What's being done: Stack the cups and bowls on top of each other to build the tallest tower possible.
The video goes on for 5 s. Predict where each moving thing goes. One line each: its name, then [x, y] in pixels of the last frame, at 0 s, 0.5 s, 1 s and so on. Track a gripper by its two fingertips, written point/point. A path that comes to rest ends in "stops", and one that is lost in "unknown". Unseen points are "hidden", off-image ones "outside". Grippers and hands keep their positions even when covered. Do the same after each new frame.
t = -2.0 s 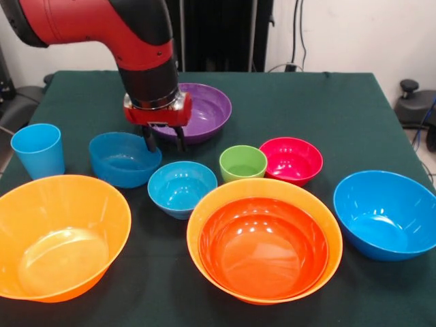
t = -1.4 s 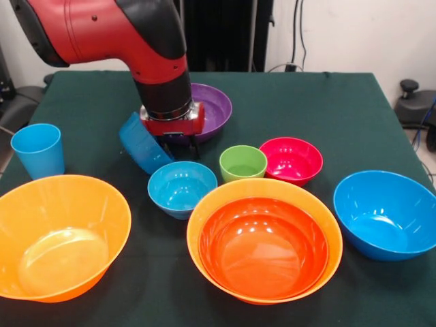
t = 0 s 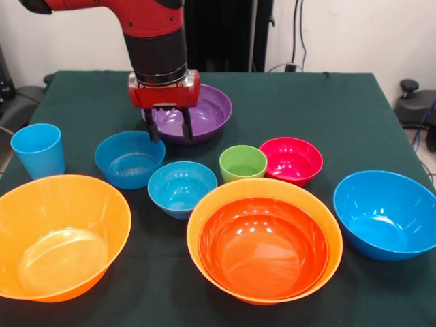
translucent blue bowl: [130, 160] [130, 160] [130, 160] [130, 160] [130, 160] [130, 160] [130, 160] [131, 160] [137, 157] [142, 156] [136, 160]
gripper: [189, 141]/[165, 142] [198, 144]/[175, 146] [197, 142]/[172, 143] [184, 139]/[159, 139] [181, 142]/[156, 142] [175, 154]/[151, 154] [174, 159]/[150, 160] [180, 166]/[157, 167] [189, 176]/[166, 177] [190, 178]/[168, 179] [175, 175]/[170, 175]

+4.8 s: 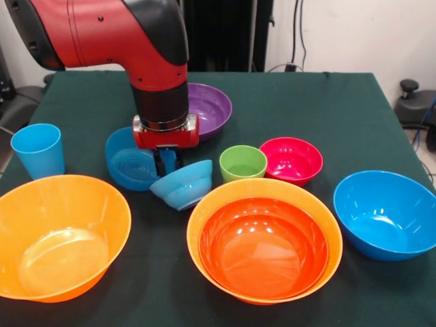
translucent blue bowl: [140, 158] [129, 163] [127, 162] [125, 161] [111, 142] [106, 120] [121, 112] [162, 126] [205, 140] [232, 157] [231, 180]
small light blue ridged bowl: [183, 185] [181, 185] [180, 186] [178, 187] [176, 189] [173, 192] [171, 194] [169, 195] stops
large yellow-orange bowl: [264, 241] [264, 241] [264, 241] [264, 241] [264, 241] [264, 241] [264, 241] [264, 241] [264, 241] [264, 241] [257, 236]
red-orange bowl: [264, 249] [264, 249] [264, 249] [264, 249] [264, 249] [264, 249] [264, 249] [264, 249] [264, 249] [264, 249] [258, 242]
gripper: [186, 177]/[170, 178] [169, 173]/[169, 173] [167, 167]/[166, 167] [165, 166]/[165, 166] [151, 152]/[151, 152] [146, 129]/[146, 129] [151, 113]/[151, 113] [195, 122]/[195, 122] [261, 138]/[261, 138] [282, 152]/[282, 152] [275, 177]/[275, 177]

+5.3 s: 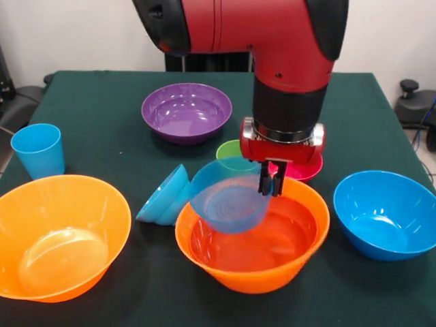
translucent blue bowl: [230, 194] [249, 200] [264, 201] [259, 210] [245, 214] [241, 212] [244, 211] [248, 211] [251, 214] [256, 226] [260, 237]
gripper: [274, 195]/[274, 195] [291, 203]/[291, 203] [309, 208]/[309, 208] [310, 218]/[310, 218] [289, 223]/[289, 223] [282, 221]/[282, 221] [293, 221]/[293, 221] [292, 221]/[292, 221] [292, 223]/[292, 223] [299, 233]/[299, 233] [314, 240]/[285, 234]

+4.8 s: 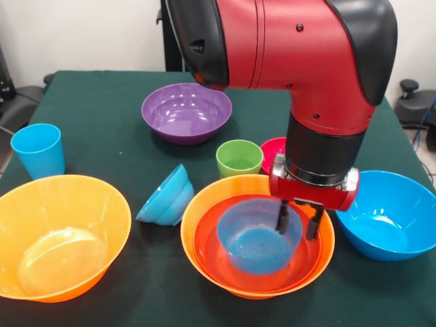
gripper: [301, 237]/[297, 236] [314, 240]/[284, 233] [317, 237]/[287, 230] [349, 211]/[312, 203] [353, 190]/[313, 183] [329, 171]/[293, 163] [317, 142]/[284, 135] [316, 141]/[283, 134] [301, 153]/[269, 146] [290, 159]/[260, 152] [291, 161]/[261, 154]

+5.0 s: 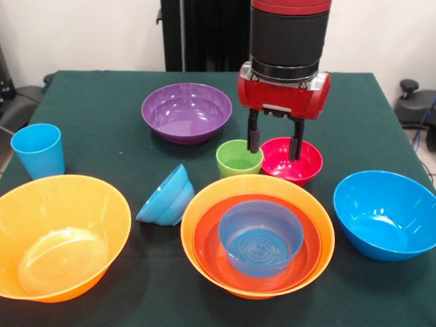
gripper: [291, 161]/[261, 154] [291, 162]/[262, 156] [281, 163]/[253, 157] [274, 157]/[248, 151] [272, 155]/[246, 149] [273, 158]/[247, 152] [273, 160]/[247, 154] [273, 160]/[247, 154] [272, 161]/[246, 155] [269, 163]/[245, 158] [262, 163]/[253, 161]

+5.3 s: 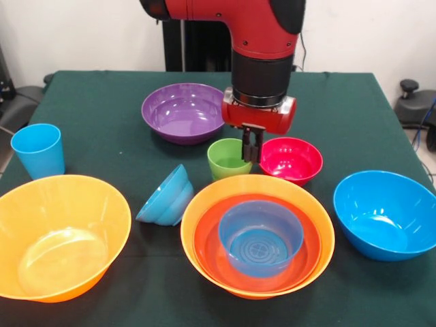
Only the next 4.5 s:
green cup: [230, 162] [222, 163] [221, 163] [221, 163] [221, 163] [221, 163] [221, 163] [221, 163] [219, 163] [217, 163]
gripper: [254, 163]/[254, 163] [243, 164]/[243, 164] [244, 163]/[244, 163] [243, 158]/[243, 158] [242, 156]/[242, 156] [253, 159]/[232, 155] [255, 160]/[230, 154] [252, 161]/[227, 155] [247, 163]/[224, 157] [243, 163]/[220, 158]

